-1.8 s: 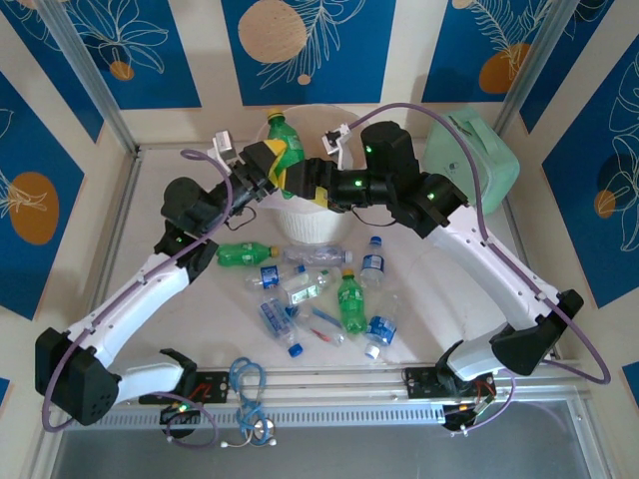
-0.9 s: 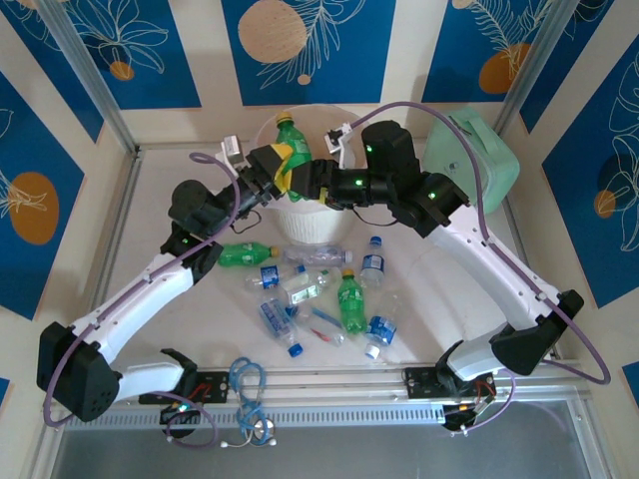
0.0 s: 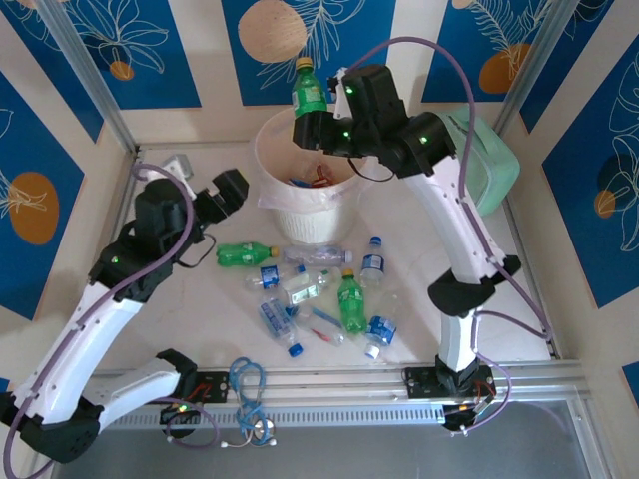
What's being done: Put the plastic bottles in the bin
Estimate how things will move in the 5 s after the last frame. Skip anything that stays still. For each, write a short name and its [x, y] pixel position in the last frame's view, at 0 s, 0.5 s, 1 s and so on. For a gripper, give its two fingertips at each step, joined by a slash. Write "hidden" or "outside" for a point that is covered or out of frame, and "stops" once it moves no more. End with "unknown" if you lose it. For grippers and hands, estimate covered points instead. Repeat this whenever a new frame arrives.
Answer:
green bottle with yellow cap: [246, 254] [246, 254] [246, 254] [246, 254] [247, 254] [246, 255] [243, 255] [239, 237] [244, 207] [273, 189] [294, 186]
robot's left gripper: [208, 195]/[239, 176] [213, 258]/[241, 240] [208, 272]/[235, 247] [219, 273]/[239, 245] [228, 265]/[245, 238] [230, 270]/[245, 246] [234, 263]/[244, 245] [230, 241]/[239, 224] [238, 211]/[245, 194] [279, 192]/[283, 177] [295, 187]/[298, 172]
robot's right gripper: [299, 133]/[322, 136] [304, 147]/[327, 147] [294, 155]/[330, 154] [276, 204]/[315, 191] [285, 249]/[322, 238] [294, 256]/[331, 246] [296, 254]/[333, 245] [297, 248]/[333, 242] [293, 228]/[324, 230] [291, 218]/[317, 223] [304, 211]/[316, 215]

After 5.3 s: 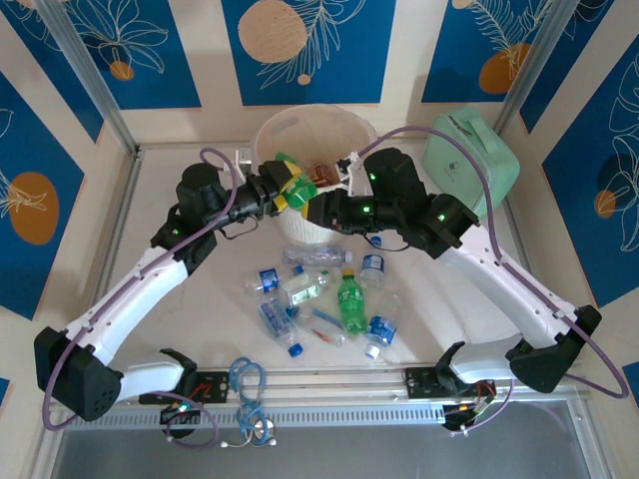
green bottle with yellow cap: [297, 187] [306, 157] [316, 127] [318, 150] [317, 178] stops
clear bottle with blue label and white cap: [382, 326] [382, 326] [382, 326] [382, 326] [382, 326] [382, 326] [382, 326] [382, 326] [381, 326] [387, 311] [385, 263]
robot's left gripper: [297, 188]/[300, 172] [260, 188]/[279, 167] [218, 239]/[247, 223] [223, 272]/[250, 254] [228, 280]/[252, 262] [234, 260]/[256, 245] [237, 253]/[258, 239] [240, 250]/[261, 236] [242, 248]/[262, 235] [241, 248]/[262, 234] [273, 221]/[294, 212]
robot's right gripper: [306, 212]/[314, 214] [319, 186]/[328, 188] [321, 154]/[330, 156] [330, 150]/[348, 155] [335, 154]/[364, 158] [394, 263]/[429, 272] [390, 297]/[420, 313] [384, 300]/[411, 316] [385, 304]/[407, 317] [394, 297]/[413, 308] [404, 230]/[420, 242]

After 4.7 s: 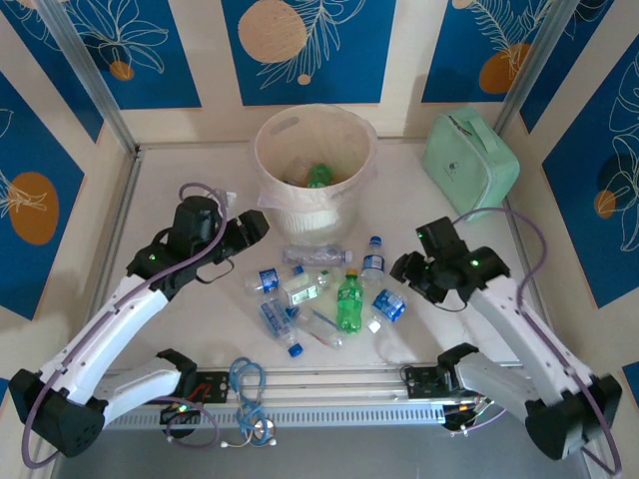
clear bottle with blue label and white cap: [391, 301] [380, 237] [354, 217] [345, 205] [346, 205] [346, 205] [332, 166] [304, 130] [308, 153] [326, 165] [339, 175]
robot's left gripper: [244, 236]/[265, 223] [302, 223]/[321, 219] [336, 211]/[341, 207] [348, 217]/[349, 215] [347, 219]/[349, 218] [346, 217]/[349, 217] [328, 185]/[335, 186] [297, 149]/[314, 148] [284, 153]/[313, 154] [270, 146]/[298, 146] [265, 207]/[285, 203]
robot's right gripper: [400, 275]/[418, 287] [395, 206]/[409, 216] [368, 180]/[378, 189] [357, 172]/[366, 182] [356, 174]/[366, 184] [356, 173]/[368, 184] [415, 164]/[438, 188] [418, 208]/[442, 234] [416, 226]/[441, 251] [398, 231]/[425, 254] [368, 256]/[400, 268]

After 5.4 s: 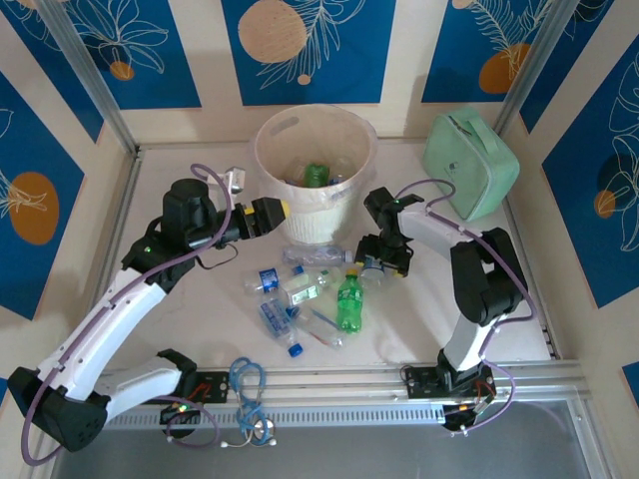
clear bottle with blue label and blue cap: [372, 264] [376, 266] [383, 255] [374, 239] [345, 245] [338, 245] [330, 245] [321, 216] [309, 167] [303, 153] [300, 163]
robot's left gripper: [268, 213]/[286, 207] [268, 213]/[287, 207] [269, 213]/[287, 207] [278, 209]/[296, 202] [307, 208]/[323, 204] [317, 208]/[329, 207] [322, 209]/[330, 208] [324, 206]/[329, 206] [285, 148]/[291, 145] [292, 101]/[297, 95] [298, 120]/[311, 101]
robot's right gripper: [366, 265]/[394, 273] [367, 270]/[389, 275] [375, 257]/[393, 262] [361, 240]/[378, 242] [328, 251]/[344, 246] [317, 254]/[333, 248] [314, 255]/[330, 249] [314, 255]/[332, 248] [349, 237]/[382, 231] [375, 251]/[407, 253] [386, 256]/[420, 262]

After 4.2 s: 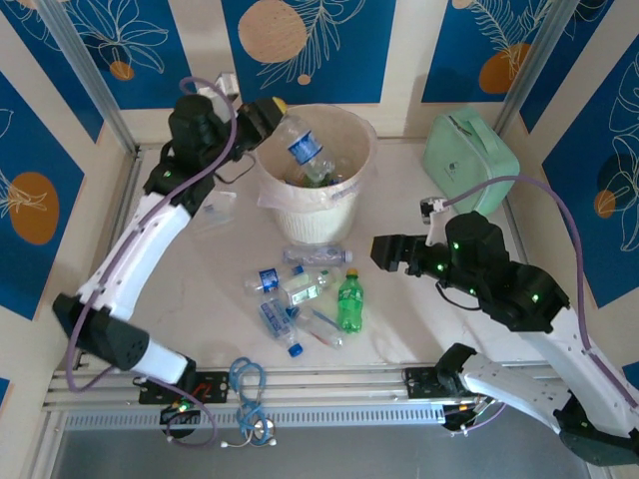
clear bottle with blue label and blue cap: [305, 148] [302, 157] [299, 166] [298, 174] stops
green bottle with yellow cap: [349, 302] [349, 302] [349, 302] [349, 302] [350, 302] [353, 302] [364, 295] [379, 257] [376, 222] [368, 205] [364, 203]
robot's left gripper: [278, 112]/[283, 107] [299, 109]/[304, 102] [297, 106]/[311, 86] [259, 127]/[278, 114] [246, 218]/[266, 207] [250, 216]/[267, 204] [251, 217]/[268, 205] [280, 218]/[298, 211] [336, 233]/[351, 237] [357, 237]/[363, 242] [359, 234]/[365, 239]
robot's right gripper: [373, 240]/[406, 239] [378, 256]/[411, 258] [384, 262]/[419, 269] [358, 293]/[393, 300] [343, 296]/[374, 304] [343, 296]/[366, 301] [355, 290]/[374, 295] [380, 251]/[396, 260] [374, 204]/[387, 213] [366, 192]/[376, 202] [362, 193]/[371, 203]

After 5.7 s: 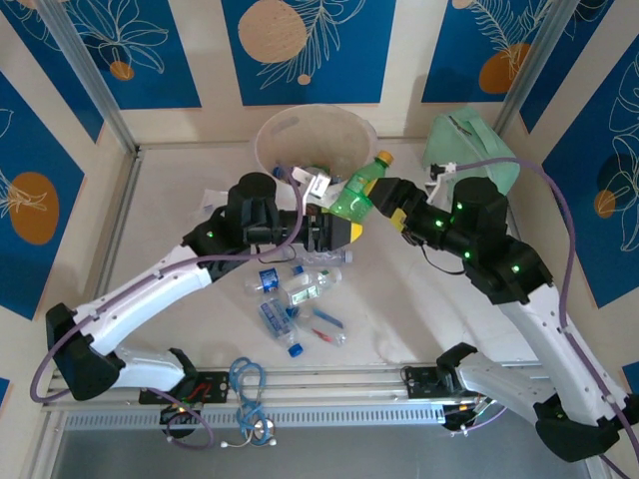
green bottle with yellow cap: [358, 192] [348, 163] [338, 134] [341, 150] [344, 167] stops
clear bottle with red and blue label: [318, 324] [318, 324] [318, 324] [318, 324] [318, 324] [318, 324] [319, 323] [322, 319] [329, 299] [340, 251] [338, 216]
robot's left gripper: [350, 222]/[360, 229] [322, 142]/[342, 147] [323, 153]/[342, 155] [318, 150]/[347, 154] [245, 173]/[277, 171] [232, 217]/[259, 206] [235, 215]/[260, 203] [238, 215]/[262, 202] [241, 211]/[264, 198] [277, 208]/[294, 196] [257, 213]/[280, 200]
robot's right gripper: [369, 188]/[388, 208] [399, 226]/[421, 249] [391, 267]/[416, 289] [373, 280]/[403, 296] [315, 309]/[351, 301] [310, 332]/[339, 313] [320, 335]/[341, 319] [323, 324]/[341, 311] [329, 298]/[347, 290] [348, 259]/[364, 257] [349, 206]/[364, 206]

